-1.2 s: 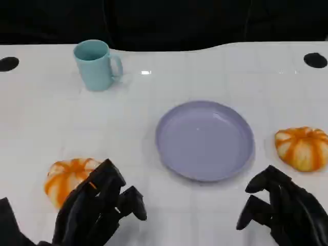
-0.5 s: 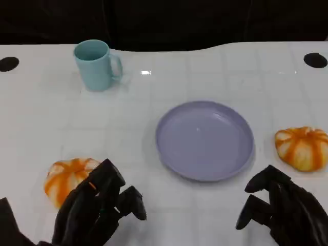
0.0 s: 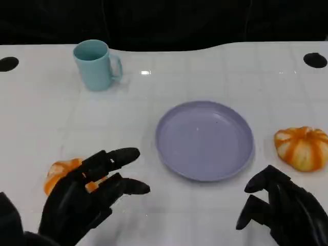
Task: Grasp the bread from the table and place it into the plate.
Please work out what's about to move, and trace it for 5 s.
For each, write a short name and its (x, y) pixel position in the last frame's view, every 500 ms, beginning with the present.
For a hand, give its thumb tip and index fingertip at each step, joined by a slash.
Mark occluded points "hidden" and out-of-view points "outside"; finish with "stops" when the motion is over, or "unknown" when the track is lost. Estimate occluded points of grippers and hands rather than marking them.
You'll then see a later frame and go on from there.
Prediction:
orange-striped round bread: (75, 183) (75, 183) (75, 183) (75, 183) (75, 183) (75, 183) (77, 182) (83, 176) (94, 162) (114, 139) (139, 124)
left robot hand: (149, 190)/(139, 152) (119, 199)/(130, 135) (86, 199)/(107, 134) (73, 201)/(101, 147) (70, 200)/(96, 158) (72, 199)/(98, 161) (74, 196)/(99, 162) (81, 189)/(100, 161) (91, 175)/(109, 146) (112, 152)/(128, 123) (137, 138)/(153, 108)

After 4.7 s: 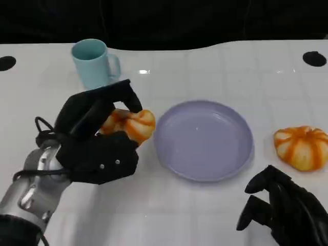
orange-striped round bread: (125, 128) (149, 121) (171, 122) (194, 122) (201, 126) (209, 131) (219, 146) stops
left robot hand: (123, 141)/(138, 111) (147, 135)/(162, 106) (169, 137)/(186, 108) (191, 138)/(210, 109) (197, 141)/(222, 106) (204, 143)/(229, 98) (210, 141)/(226, 90) (194, 136)/(212, 84) (184, 129)/(195, 83) (172, 140)/(169, 111) (152, 183)/(143, 161)

